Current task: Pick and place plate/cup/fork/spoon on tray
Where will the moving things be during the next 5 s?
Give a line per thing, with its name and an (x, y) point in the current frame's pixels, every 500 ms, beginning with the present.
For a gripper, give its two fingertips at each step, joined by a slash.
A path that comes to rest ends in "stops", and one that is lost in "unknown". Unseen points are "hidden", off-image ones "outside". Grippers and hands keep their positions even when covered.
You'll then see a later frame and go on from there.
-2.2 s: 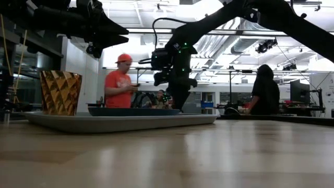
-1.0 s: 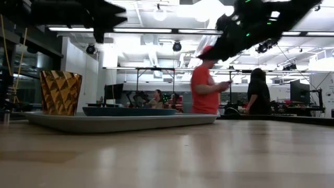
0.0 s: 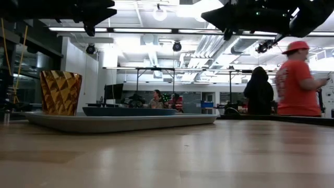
fork with wooden handle: hidden hidden hidden hidden hidden hidden hidden hidden (89, 36) (135, 41) (149, 44)
robot's left gripper: (117, 11)/(115, 5) outside (38, 36)/(39, 13) outside outside outside outside outside (114, 35)/(115, 35) (140, 41)/(141, 42) (153, 36)/(155, 36)
robot's right gripper: (200, 16)/(200, 16) (200, 19)/(200, 19) (200, 20)/(200, 20) (200, 20)/(200, 20) (200, 21)/(200, 21) (200, 21)/(200, 21) (199, 22)/(199, 22) (200, 21)/(200, 21) (197, 7)/(196, 13) (163, 13)/(168, 20) (162, 12)/(167, 18)

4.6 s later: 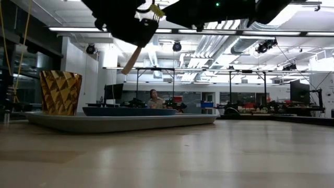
fork with wooden handle: (140, 45) (152, 43) (158, 42) (178, 54) (203, 71) (190, 84) (177, 96) (165, 96) (156, 93) (148, 93) (158, 97)
robot's left gripper: (142, 45)/(144, 45) (155, 40)/(157, 40) (161, 44)/(163, 44) (158, 42)/(163, 43) (137, 24)/(144, 19) outside (131, 7)/outside (131, 8)/(132, 1) (130, 12)/(132, 5) (130, 13)/(131, 7) (129, 15)/(131, 9)
robot's right gripper: (161, 13)/(166, 19) (162, 10)/(167, 16) (162, 15)/(167, 19) (169, 26)/(169, 26) (195, 51)/(195, 51) (176, 65)/(176, 65) (163, 85)/(163, 85) (154, 83)/(154, 83) (147, 79)/(147, 79) (141, 79)/(141, 79) (148, 82)/(148, 82)

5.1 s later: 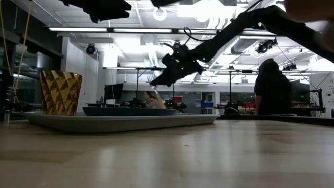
fork with wooden handle: (159, 98) (163, 101) (167, 104) (166, 106) (164, 106) (163, 107) (162, 107) (162, 108) hidden hidden hidden
robot's right gripper: (151, 83)/(151, 83) (151, 87)/(151, 87) (150, 95)/(150, 95) (152, 98)/(152, 99) (154, 98)/(153, 101) (157, 102)/(156, 107) (155, 108)/(156, 112) (154, 100)/(154, 104) (173, 99)/(173, 102) (188, 82)/(188, 82) (180, 40)/(180, 40)

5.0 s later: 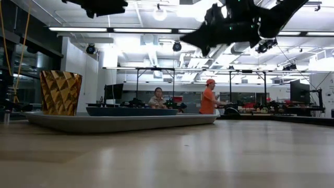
robot's left gripper: (125, 10)/(128, 5) (121, 17)/(124, 12) (117, 4)/outside (103, 15)/(104, 8) (94, 22)/(93, 16) (92, 33)/(92, 33) (89, 37)/(89, 37) (88, 36)/(88, 36) (84, 30)/(84, 30) (80, 35)/(80, 35) (78, 37)/(78, 37)
robot's right gripper: (180, 40)/(180, 40) (175, 29)/(175, 29) (175, 29)/(175, 29) (175, 30)/(175, 30) (175, 30)/(175, 30) (175, 31)/(175, 31) (175, 32)/(175, 32) stops

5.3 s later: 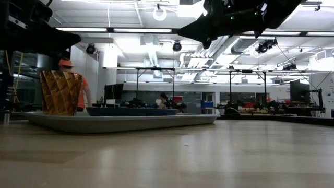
robot's right gripper: (177, 33)/(177, 33) (209, 15)/(209, 15) outside outside (266, 14)/(266, 14) (265, 25)/(265, 25) (258, 51)/(258, 51) (263, 49)/(263, 49) (266, 48)/(266, 48) stops

